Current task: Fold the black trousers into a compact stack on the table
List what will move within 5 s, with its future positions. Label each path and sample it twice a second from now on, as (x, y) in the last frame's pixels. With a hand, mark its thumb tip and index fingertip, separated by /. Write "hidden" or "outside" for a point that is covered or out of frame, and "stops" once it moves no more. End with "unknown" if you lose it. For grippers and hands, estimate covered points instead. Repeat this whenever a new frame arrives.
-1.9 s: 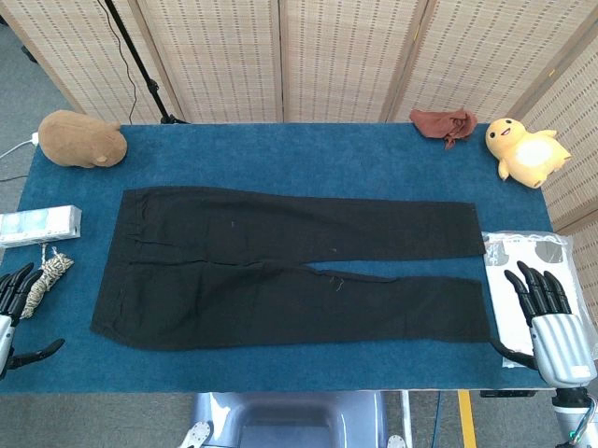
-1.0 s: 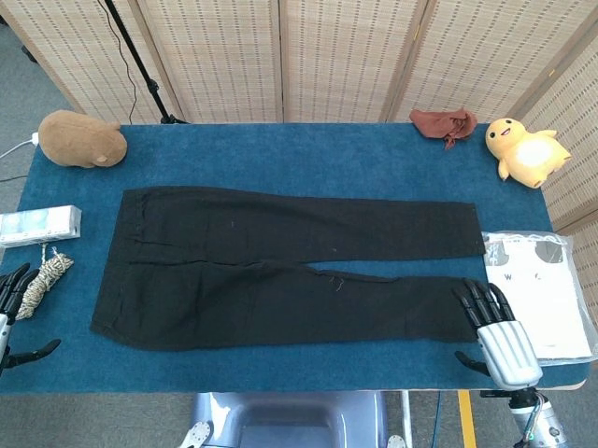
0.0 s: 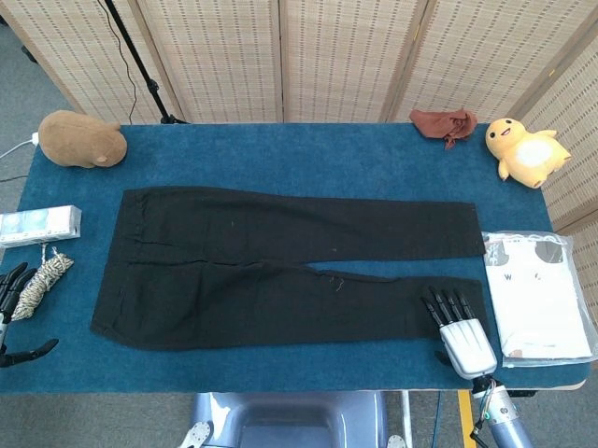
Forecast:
left robot hand: (57, 341)/(36, 269) (56, 341)/(34, 269) (55, 341)/(33, 269) (56, 341)/(34, 269) (62, 343)/(43, 272) (84, 345)/(80, 279) (105, 348)/(116, 292) (114, 348)/(134, 300) (114, 343)/(133, 298) (114, 334)/(131, 296) (115, 327)/(129, 299)
right robot hand: (436, 353)/(422, 299) (438, 344)/(428, 299) (440, 337)/(434, 300) (441, 332)/(436, 304) (439, 327)/(436, 307) (439, 326)/(436, 308) (440, 325)/(437, 308) (440, 325)/(438, 307) (442, 324)/(441, 306) stops

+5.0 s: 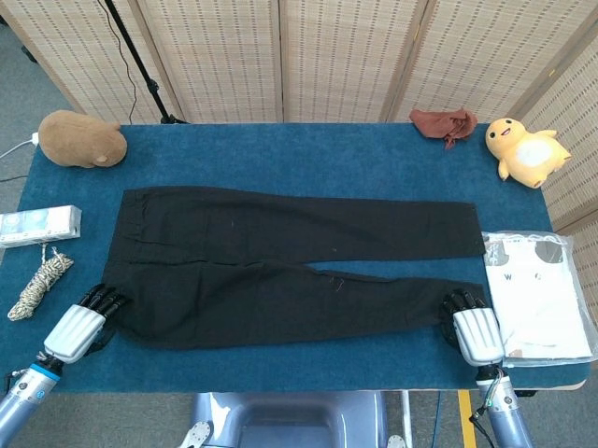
black trousers: (271, 267) (271, 267) (271, 266) (271, 261) (272, 251) (276, 240) (278, 233) (278, 231) (276, 228) (274, 226) (272, 225)
left robot hand: (115, 327)/(129, 299) (116, 322)/(126, 304) (117, 320)/(122, 311) (107, 307)/(113, 299) (103, 276)/(109, 268) (115, 239)/(118, 227) (129, 211)/(131, 197) (137, 198)/(141, 185) (136, 186)/(140, 173) (131, 180)/(133, 166) (127, 178)/(130, 163)
right robot hand: (444, 323)/(443, 304) (444, 323)/(443, 304) (444, 322)/(443, 304) (445, 312)/(444, 295) (441, 277)/(440, 262) (443, 245)/(444, 229) (444, 222)/(447, 206) (440, 212)/(442, 196) (439, 207)/(441, 191) (438, 214)/(445, 181) (440, 216)/(454, 158)

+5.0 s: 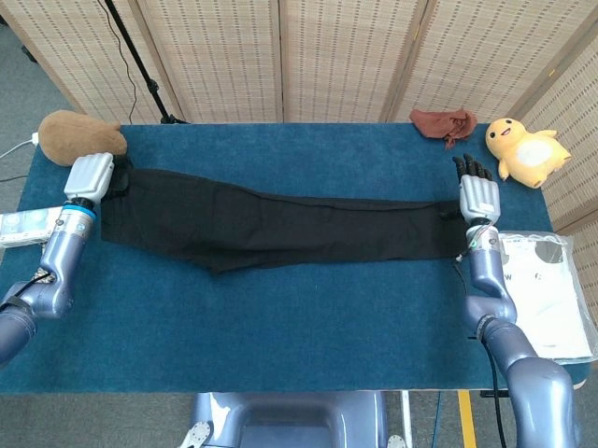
left robot hand: (127, 178)/(130, 163) (128, 184)/(131, 171) (136, 186)/(139, 173) (142, 192)/(147, 168) (146, 212)/(147, 161) (134, 254)/(141, 191) (132, 270)/(139, 211) (131, 265)/(137, 208) (129, 264)/(135, 208) (127, 260)/(131, 206) (126, 251)/(127, 213)
right robot hand: (440, 216)/(454, 158) (454, 227)/(470, 167) (468, 236)/(486, 174) (466, 253)/(480, 189) (465, 278)/(480, 217) (465, 284)/(481, 222) (466, 283)/(485, 221) stops

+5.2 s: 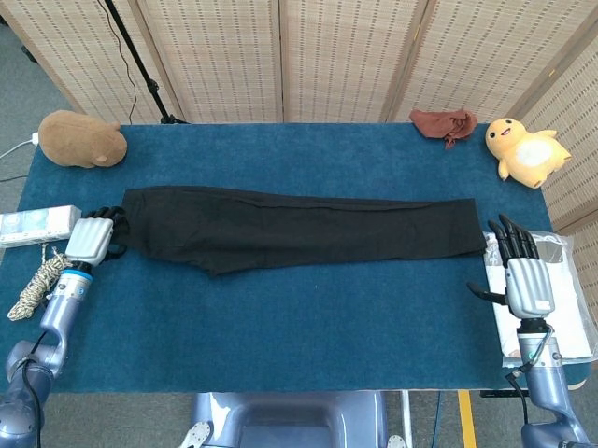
black trousers: (278, 230) (276, 229) (246, 235) (234, 237) (225, 234) (189, 234) (172, 235) (182, 234) (215, 227) (249, 226) (270, 231)
white tissue pack: (38, 227) (38, 227) (36, 227) (27, 227) stops
left robot hand: (125, 246)/(126, 219) (117, 240)/(118, 222) (78, 244)/(80, 227) (68, 231)/(70, 213) (49, 200)/(51, 185) (9, 200)/(11, 184) outside (43, 155)/(47, 142) (116, 144)/(123, 130) (224, 148)/(234, 133) (300, 168)/(313, 153)
right robot hand: (468, 284)/(489, 221) (466, 284)/(486, 222) (461, 286)/(480, 223) (459, 286)/(477, 224) (459, 286)/(478, 224) (455, 288)/(473, 225) (454, 288)/(471, 225) (457, 287)/(476, 223) (462, 284)/(484, 221) (466, 283)/(491, 220) (468, 282)/(496, 219)

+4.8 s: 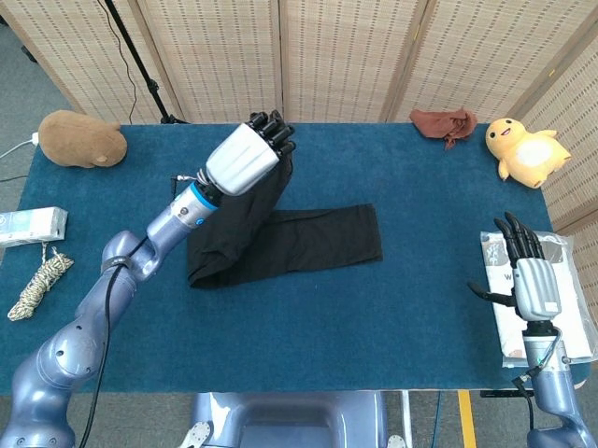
black trousers: (264, 230) (279, 233) (292, 241) stops
left robot hand: (283, 161)/(294, 146) (326, 178)/(340, 163) (342, 182)/(386, 143) (293, 193)/(332, 155) (209, 240)/(250, 197) (200, 262)/(225, 239) (195, 265)/(217, 244) (201, 266)/(221, 246) (201, 268)/(223, 247) (203, 269)/(226, 247) (207, 265)/(227, 248)
right robot hand: (468, 283)/(495, 219) (468, 282)/(496, 219) (468, 284)/(494, 220) (464, 286)/(488, 222) (457, 290)/(477, 226) (454, 290)/(474, 226) (455, 289)/(476, 225) stops

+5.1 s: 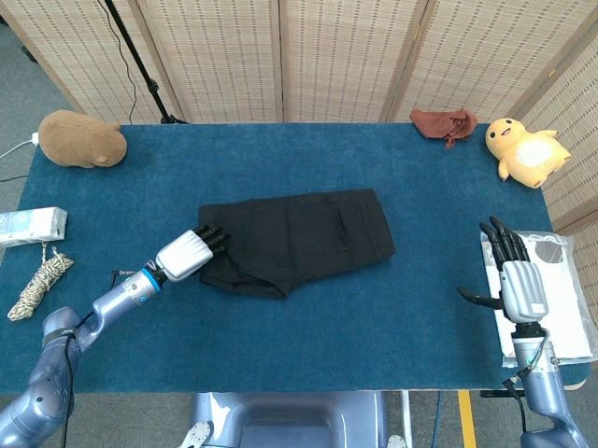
black trousers: (293, 242) (292, 243) (274, 245) (232, 252) (194, 263) (184, 266) (206, 259) (225, 257) (228, 258) (228, 265) (228, 265)
left robot hand: (208, 264)/(226, 248) (209, 263)/(222, 249) (191, 263)/(203, 249) (142, 269)/(156, 254) (99, 283)/(112, 267) (96, 278)/(110, 263) (158, 259)/(172, 244) (228, 257)/(241, 242) (261, 260)/(277, 245) (267, 260)/(298, 239) (252, 243)/(284, 218)
right robot hand: (458, 288)/(480, 224) (458, 288)/(480, 224) (455, 289)/(477, 225) (450, 292)/(467, 228) (449, 292)/(466, 228) (453, 290)/(471, 226) (456, 289)/(476, 225) (458, 287)/(481, 223) (462, 286)/(486, 222) stops

